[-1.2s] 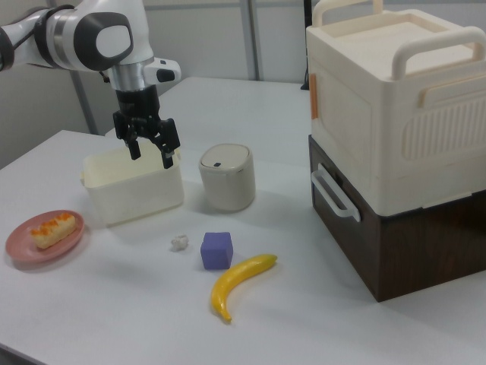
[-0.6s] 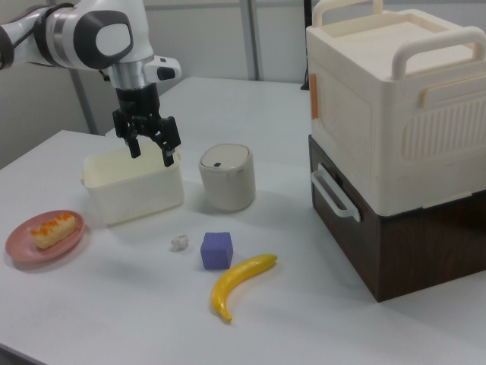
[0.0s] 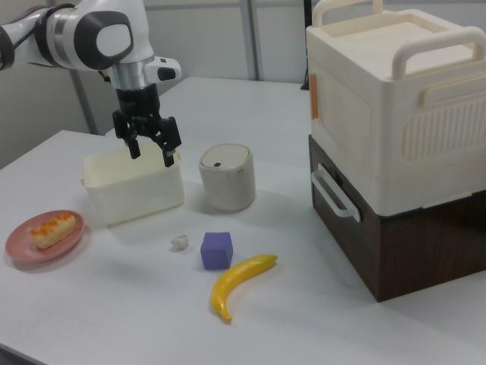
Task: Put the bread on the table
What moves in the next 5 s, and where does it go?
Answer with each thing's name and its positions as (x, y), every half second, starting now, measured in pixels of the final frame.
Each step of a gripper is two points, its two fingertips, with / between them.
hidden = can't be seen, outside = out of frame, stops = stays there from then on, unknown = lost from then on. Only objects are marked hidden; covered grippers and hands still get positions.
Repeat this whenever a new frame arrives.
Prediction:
bread with orange topping: (53, 230) (53, 230) (53, 230) (53, 230) (53, 230) (52, 230) (52, 229) (52, 228) (80, 217) (92, 229) (102, 243)
gripper: (170, 165)/(140, 158) (167, 166)/(136, 160) (150, 169)/(118, 164) (100, 168)/(69, 165) (66, 188)/(40, 183) (69, 220)/(45, 217) (65, 228)/(47, 226) (54, 225)/(51, 225) (77, 212)/(75, 212) (121, 226)/(110, 226) (137, 200)/(107, 200)

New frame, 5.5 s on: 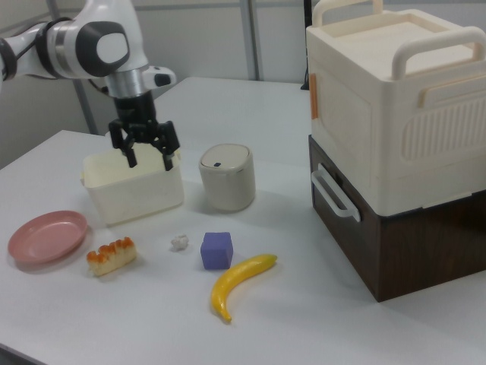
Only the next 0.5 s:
gripper: (169, 169)/(136, 167) (183, 162)/(150, 158)

